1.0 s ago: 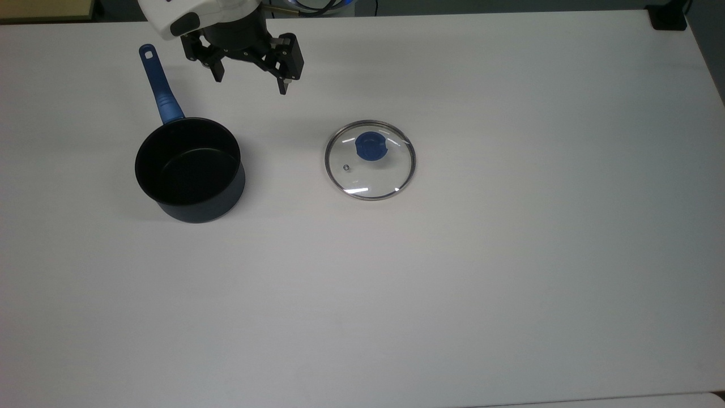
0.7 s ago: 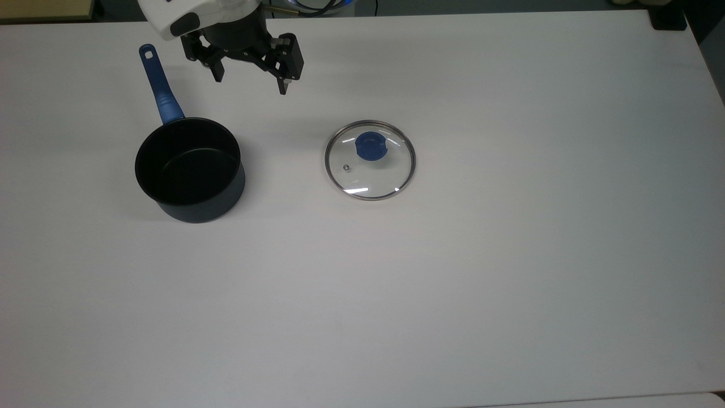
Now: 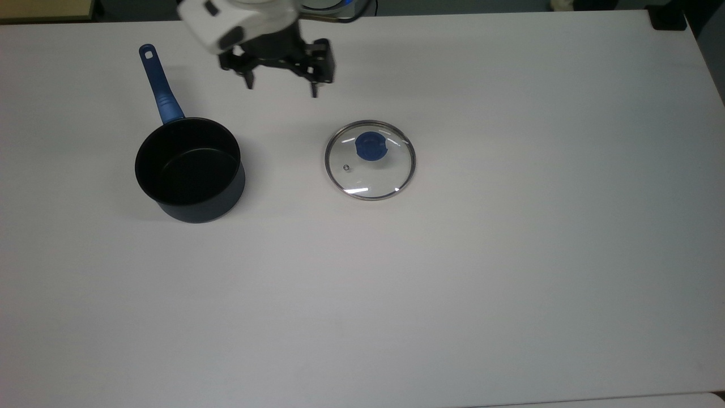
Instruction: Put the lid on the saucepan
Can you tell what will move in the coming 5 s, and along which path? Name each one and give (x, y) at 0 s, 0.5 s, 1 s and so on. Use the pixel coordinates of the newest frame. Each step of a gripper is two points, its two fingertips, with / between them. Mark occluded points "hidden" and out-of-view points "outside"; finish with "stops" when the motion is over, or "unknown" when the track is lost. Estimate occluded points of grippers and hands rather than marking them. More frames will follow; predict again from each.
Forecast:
glass lid with blue knob: (370, 159) (370, 159) (371, 159) (373, 159) (373, 159) (373, 157) (309, 136) (219, 133) (191, 144) (185, 153) (185, 157)
gripper: (256, 84)/(315, 91) (329, 109)/(383, 109) (351, 141)/(400, 138) (358, 150)/(396, 147) (360, 152)/(391, 149) (361, 151)/(391, 149) (299, 122)/(334, 121) (196, 119)/(231, 120) (167, 134)/(201, 135) (166, 140)/(200, 142) (164, 147)/(199, 149)

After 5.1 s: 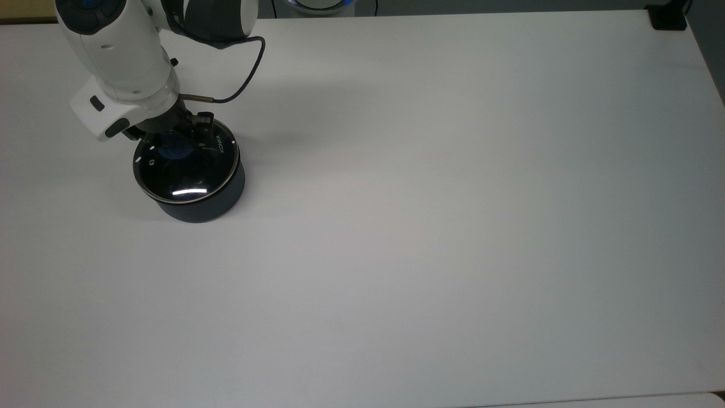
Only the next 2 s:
gripper: (165, 147)/(199, 149) (153, 145)/(207, 148) (211, 113)/(270, 120) (221, 68)/(281, 77) (225, 42)/(285, 53)

